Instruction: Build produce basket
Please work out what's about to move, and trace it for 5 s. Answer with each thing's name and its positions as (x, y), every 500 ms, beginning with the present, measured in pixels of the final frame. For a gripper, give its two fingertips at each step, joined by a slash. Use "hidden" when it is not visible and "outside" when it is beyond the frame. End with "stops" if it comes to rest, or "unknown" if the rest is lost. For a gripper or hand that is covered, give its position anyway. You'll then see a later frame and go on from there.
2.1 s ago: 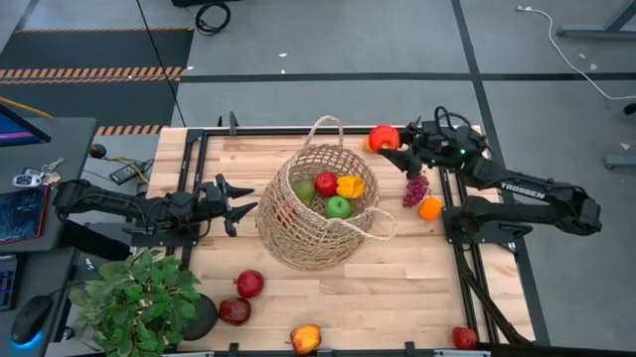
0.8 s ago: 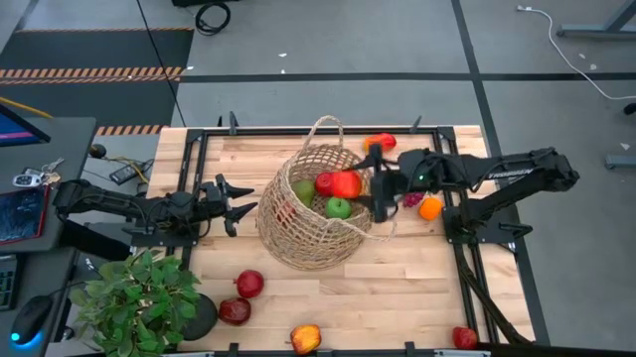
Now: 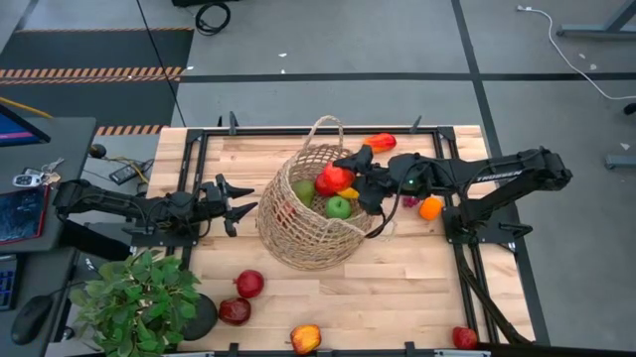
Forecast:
red apple: (338, 176) (337, 163) (335, 155) (326, 163) (314, 181) (306, 189) (304, 193) (305, 207) (305, 218) stops
yellow bell pepper: (350, 186) (350, 186) (350, 186) (350, 186) (350, 190) (349, 197) stops
robot's right gripper: (338, 180)/(332, 164) (335, 180)/(334, 158) (327, 168)/(335, 149) (326, 168)/(331, 154) (308, 196)/(315, 184) (298, 201)/(304, 189) (303, 199)/(307, 184) (303, 194)/(308, 176) (329, 166)/(339, 145) (362, 144)/(376, 130) (375, 142)/(391, 131)

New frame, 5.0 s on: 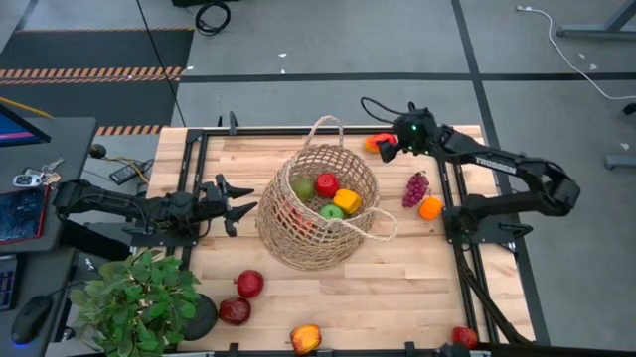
red-yellow mango: (380, 143) (380, 143) (381, 142) (382, 141) (380, 134) (377, 124) (373, 121) (357, 145) (335, 167) (325, 170) (320, 166)
robot's right gripper: (375, 142)/(391, 131) (371, 140)/(385, 128) (373, 148)/(383, 132) (378, 148)/(385, 134) (378, 147)/(385, 135) (373, 134)/(380, 120) (376, 135)/(377, 116) (364, 163)/(362, 140) (339, 176)/(339, 157) (331, 169)/(324, 163) (327, 166)/(327, 152)

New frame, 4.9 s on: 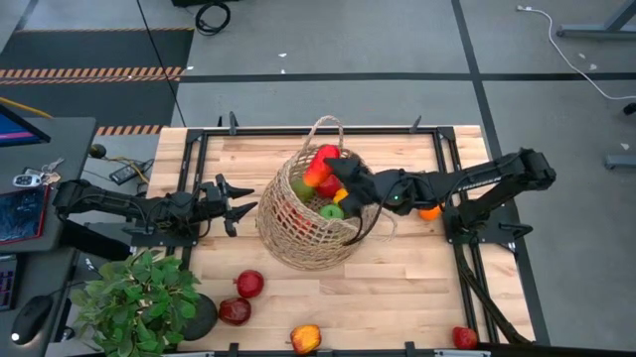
red-yellow mango: (321, 166) (318, 170) (313, 179) (311, 176) stops
robot's right gripper: (329, 168)/(324, 159) (322, 178)/(322, 160) (318, 186)/(316, 170) (318, 176)/(319, 152) (358, 135)/(376, 116) (380, 147)/(396, 125) (404, 177)/(419, 161) (419, 207)/(433, 191) (423, 212)/(436, 196) (419, 217)/(432, 201) (422, 222)/(434, 205)

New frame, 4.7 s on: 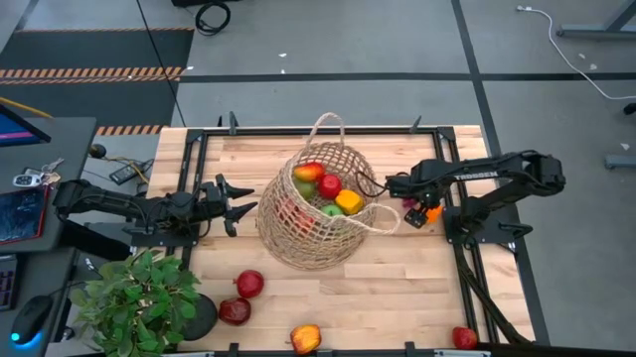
orange: (430, 210) (432, 212) (432, 207) (414, 182) (386, 169) (359, 169) (333, 170) (337, 160) (360, 131) (361, 126) (336, 164)
robot's right gripper: (420, 219)/(432, 203) (423, 221)/(434, 205) (424, 218)/(433, 204) (411, 187)/(423, 173) (375, 166)/(382, 149) (353, 186)/(356, 162) (337, 182)/(332, 169) (335, 181)/(331, 167) (359, 144)/(370, 123) (364, 133)/(370, 123) (337, 170)/(343, 157)

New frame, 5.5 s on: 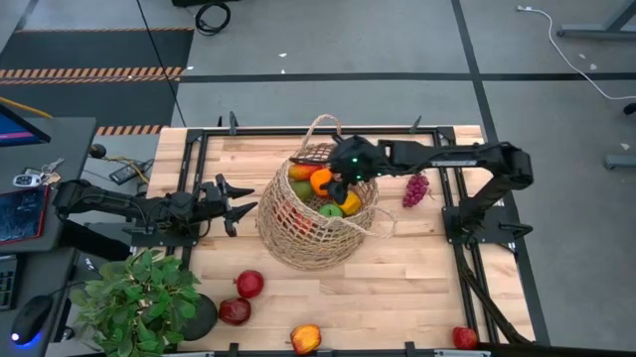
orange: (323, 181) (317, 194) (315, 199) stops
robot's right gripper: (320, 188)/(327, 174) (317, 193)/(321, 171) (323, 195)/(322, 169) (332, 252)/(321, 220) (326, 311)/(314, 277) (312, 334)/(302, 303) (306, 353)/(299, 322) outside/(298, 328) (307, 351)/(303, 321) (314, 350)/(309, 321) outside/(307, 347)

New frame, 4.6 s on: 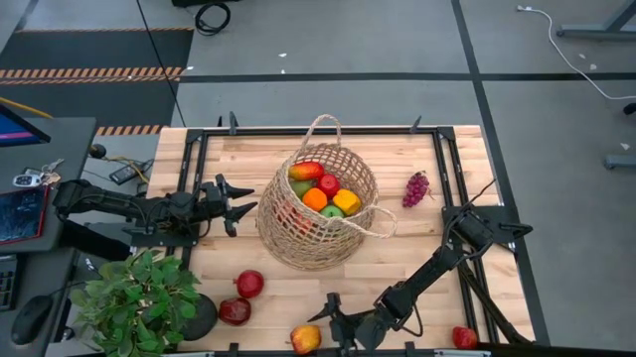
yellow-red apple: (306, 338) (306, 338) (306, 339) (308, 333) (311, 324) (312, 322) (312, 319) (315, 313) (327, 268) (338, 239) (345, 218)
robot's right gripper: (313, 353)/(308, 323) outside outside/(295, 348) outside/(289, 329) (297, 341)/(294, 313) (299, 338)/(296, 312) (300, 336)/(297, 312) (297, 330)/(295, 304) (308, 284)/(310, 252) (321, 248)/(326, 218) (324, 231)/(330, 201)

